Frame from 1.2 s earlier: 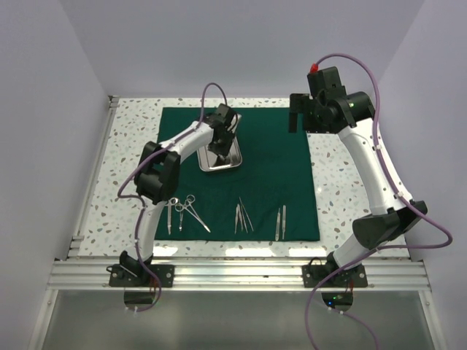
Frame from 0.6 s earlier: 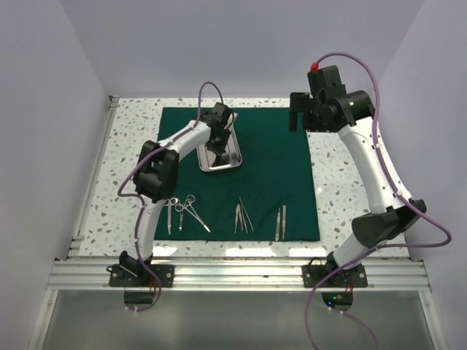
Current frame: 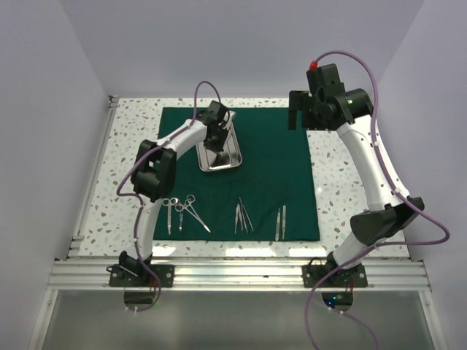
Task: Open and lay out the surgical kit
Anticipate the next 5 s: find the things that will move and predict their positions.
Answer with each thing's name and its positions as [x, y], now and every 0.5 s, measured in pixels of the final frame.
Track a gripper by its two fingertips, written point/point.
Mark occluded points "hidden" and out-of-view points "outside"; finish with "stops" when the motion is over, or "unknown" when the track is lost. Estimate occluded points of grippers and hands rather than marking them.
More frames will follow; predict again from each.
robot's left gripper: [219, 154]/[219, 154] [219, 153]/[219, 153] [217, 138]/[217, 138] [216, 133]/[216, 133] [205, 147]/[220, 151] [219, 138]/[232, 143] [227, 133]/[234, 137] [230, 135]/[235, 140] [234, 136]/[237, 139] [235, 138]/[236, 138] [229, 139]/[229, 139]

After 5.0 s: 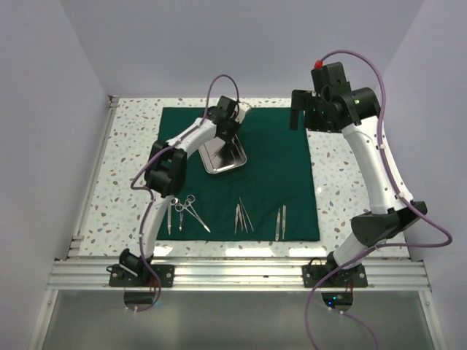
steel tray: [220, 147] [216, 147] [213, 147] [213, 147] [213, 147] [213, 147] [213, 147] [213, 147] [214, 145] [202, 137] [192, 132]
slim steel scalpel handle: [222, 148] [212, 137] [210, 130] [251, 175] [274, 221] stops
robot's left gripper: [230, 139]/[230, 139] [217, 135]/[217, 135] [213, 112]/[213, 112] [264, 157]/[264, 157] [274, 204]/[274, 204] [276, 193]/[298, 192] [179, 129]/[201, 121] [185, 150]/[204, 147] [197, 156]/[197, 156] [190, 152]/[191, 152] [176, 152]/[186, 134]
robot's right gripper: [293, 127]/[323, 128] [291, 126]/[320, 128] [289, 124]/[318, 126] [298, 139]/[326, 144] [307, 147]/[337, 152] [299, 153]/[329, 154] [308, 123]/[341, 125] [320, 118]/[356, 120] [328, 122]/[364, 125] [330, 126]/[366, 129] [331, 129]/[367, 132]

